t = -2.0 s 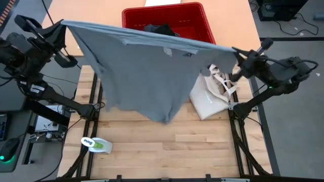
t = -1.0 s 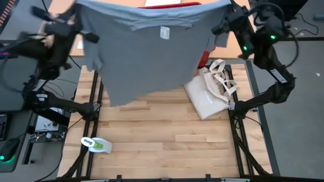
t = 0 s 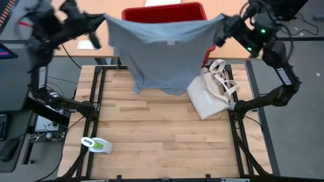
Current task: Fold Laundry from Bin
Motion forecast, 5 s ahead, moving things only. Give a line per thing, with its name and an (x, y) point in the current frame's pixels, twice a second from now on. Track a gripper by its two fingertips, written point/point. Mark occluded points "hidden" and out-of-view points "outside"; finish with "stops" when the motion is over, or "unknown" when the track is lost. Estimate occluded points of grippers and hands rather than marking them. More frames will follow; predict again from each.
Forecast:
blue-grey t-shirt: (163, 52) (160, 82) (163, 100) (168, 109) (170, 117) (166, 125) (164, 128) stops
robot's left gripper: (106, 17)/(106, 17) (96, 66)/(96, 66) (108, 70)/(108, 71) (136, 92)/(136, 92) (128, 133)/(128, 133) (130, 151)/(130, 152) (138, 143)/(134, 150) (137, 107)/(137, 113) (136, 97)/(137, 102) (136, 102)/(136, 107) (131, 99)/(131, 99)
robot's right gripper: (217, 18)/(218, 17) (214, 79)/(214, 79) (218, 101)/(217, 101) (217, 103)/(216, 102) (213, 126)/(213, 125) (203, 144)/(202, 141) (208, 145)/(207, 138) (189, 109)/(190, 104) (178, 98)/(178, 93) (180, 98)/(180, 94) (181, 92)/(181, 92)

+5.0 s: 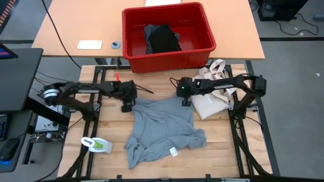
blue-grey t-shirt: (162, 129) (154, 108) (150, 105) (150, 110) (147, 102) (146, 102) (152, 107) (163, 117) (166, 122) (165, 124) (164, 125)
robot's left gripper: (131, 99)/(131, 99) (120, 71)/(121, 72) (123, 83)/(124, 84) (126, 94)/(126, 94) (118, 69)/(122, 76) (132, 102)/(133, 111) (129, 107)/(129, 116) (137, 111)/(138, 120) (146, 120)/(145, 129) (137, 149)/(133, 157) (151, 117)/(149, 126)
robot's right gripper: (181, 92)/(181, 92) (184, 72)/(184, 71) (182, 83)/(182, 83) (181, 90)/(181, 89) (182, 78)/(184, 72) (169, 103)/(170, 97) (172, 117)/(172, 111) (187, 140)/(186, 135) (180, 124)/(180, 119) (181, 122)/(182, 117) (181, 114)/(182, 109)

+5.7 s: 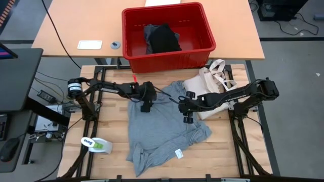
blue-grey t-shirt: (163, 125) (163, 125) (161, 124) (158, 122) stops
robot's left gripper: (154, 96)/(153, 104) (154, 98)/(154, 99) (145, 94)/(146, 95) (135, 84)/(135, 84) (134, 87)/(136, 92) (136, 92)/(137, 100) (144, 119)/(144, 126) (142, 122)/(142, 128) stops
robot's right gripper: (181, 111)/(181, 106) (180, 112)/(181, 107) (179, 116)/(180, 112) (180, 121)/(181, 116) (179, 121)/(179, 117) (179, 118)/(180, 113) (169, 98)/(170, 93) (165, 96)/(165, 91) (167, 95)/(167, 90) (168, 93)/(168, 92) (169, 91)/(169, 91)

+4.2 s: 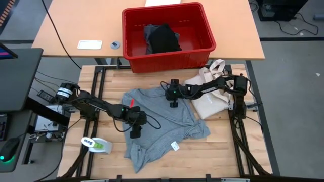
robot's left gripper: (142, 122)/(142, 129) (141, 122)/(141, 129) (141, 122)/(141, 128) (139, 125)/(139, 131) (136, 131)/(136, 138) (135, 136)/(135, 143) stops
robot's right gripper: (167, 94)/(168, 91) (169, 93)/(169, 93) (170, 92)/(170, 92) (171, 92)/(171, 92) (173, 91)/(174, 91) (175, 89)/(175, 88) (177, 87)/(177, 87) (180, 84)/(180, 83) (180, 95)/(180, 89) (180, 97)/(180, 90) (180, 94)/(180, 90)

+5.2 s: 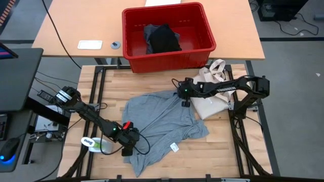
blue-grey t-shirt: (160, 125) (160, 125) (161, 125) (162, 124) (163, 125) (164, 126) (164, 128) (164, 128) (164, 129) (165, 131) (166, 132)
robot's left gripper: (134, 138)/(134, 145) (134, 138)/(134, 145) (134, 138)/(134, 145) (134, 139)/(134, 145) (136, 140)/(135, 147) (136, 144)/(135, 150) (136, 144)/(135, 150) (140, 141)/(140, 149) (140, 134)/(138, 144) (138, 105)/(138, 113) (142, 107)/(143, 113)
robot's right gripper: (180, 94)/(181, 91) (183, 95)/(184, 91) (182, 90)/(182, 90) (178, 70)/(179, 69) (183, 72)/(186, 66) (183, 71)/(187, 64) (184, 88)/(186, 82) (177, 117)/(178, 110) (177, 128)/(177, 121) (183, 132)/(183, 126) (184, 130)/(184, 124)

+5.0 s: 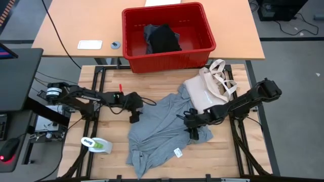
blue-grey t-shirt: (166, 132) (166, 133) (167, 136) (167, 138) (170, 140) (173, 140) (172, 138) (172, 137) (174, 135) (175, 133) (176, 131)
robot's left gripper: (142, 107)/(143, 113) (150, 121)/(150, 122) (155, 133)/(153, 135) (152, 142)/(146, 149) (153, 128)/(151, 134) (152, 130)/(150, 137) (149, 132)/(147, 138) (142, 121)/(141, 127) (137, 121)/(136, 126) (145, 136)/(143, 141) (144, 152)/(140, 157)
robot's right gripper: (184, 130)/(184, 124) (180, 127)/(180, 121) (172, 124)/(173, 117) (167, 133)/(166, 127) (176, 137)/(174, 131) (165, 139)/(164, 133) (165, 138)/(164, 135) (159, 119)/(159, 118) (170, 129)/(170, 127) (183, 127)/(183, 120) (192, 131)/(192, 125)

